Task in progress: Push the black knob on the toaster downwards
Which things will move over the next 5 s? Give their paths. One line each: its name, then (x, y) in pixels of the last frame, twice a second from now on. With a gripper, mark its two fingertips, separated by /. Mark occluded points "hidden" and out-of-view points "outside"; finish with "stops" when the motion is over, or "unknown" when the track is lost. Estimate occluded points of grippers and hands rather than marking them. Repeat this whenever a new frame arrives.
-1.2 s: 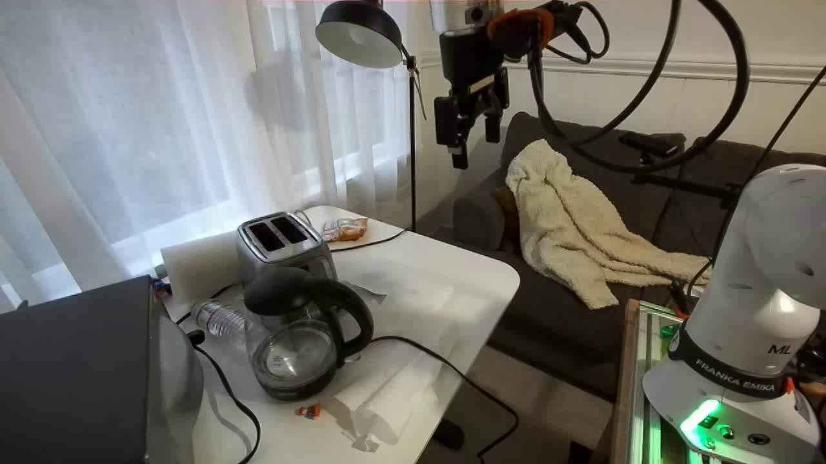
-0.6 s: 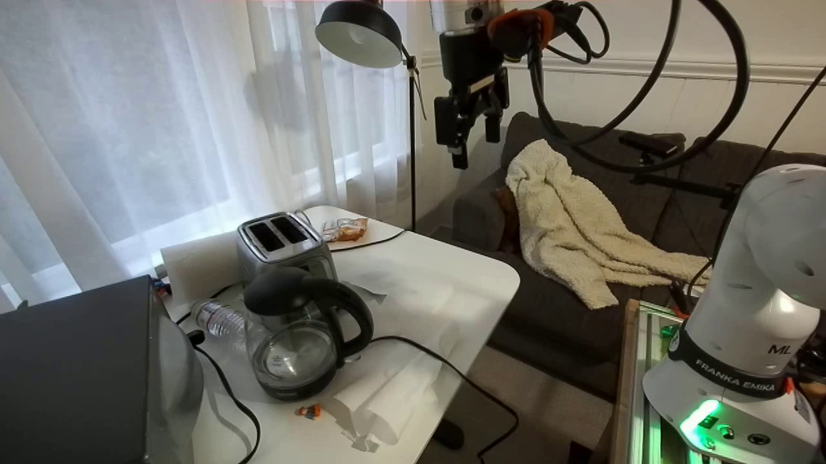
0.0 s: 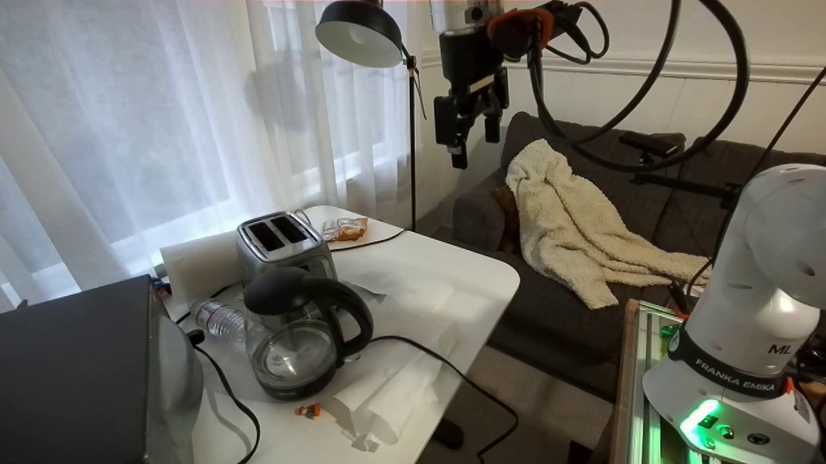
gripper: (491, 141)/(460, 165) (457, 176)/(419, 193) (418, 202)/(373, 200) (371, 222)/(352, 219) (362, 229)/(355, 228) (358, 234)/(357, 234) (344, 257)/(344, 256) (332, 266)/(332, 266) (324, 272)/(324, 271) (312, 276)/(312, 276) (304, 276)/(303, 276)

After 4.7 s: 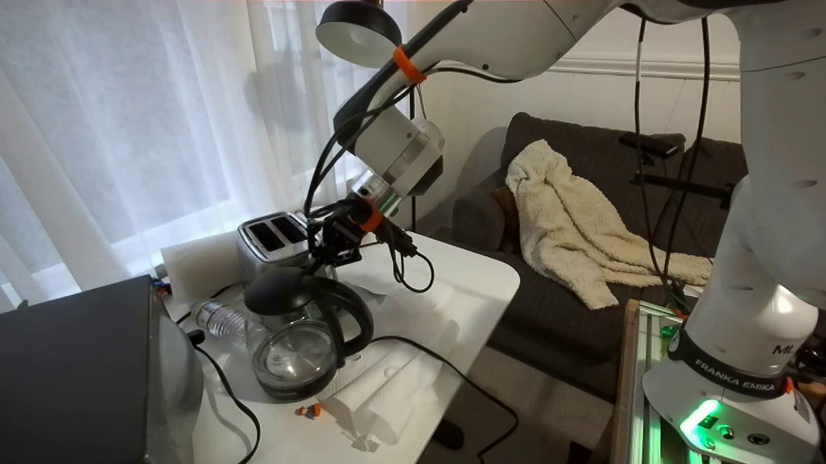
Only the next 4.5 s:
gripper: (309, 275)/(309, 275) (301, 280)/(301, 280) (310, 301)/(309, 301) (328, 325)/(328, 325) (339, 318)/(339, 318) (345, 279)/(345, 278) (365, 224)/(347, 222) (379, 176)/(336, 177) (389, 158)/(343, 161) (389, 160)/(344, 164)

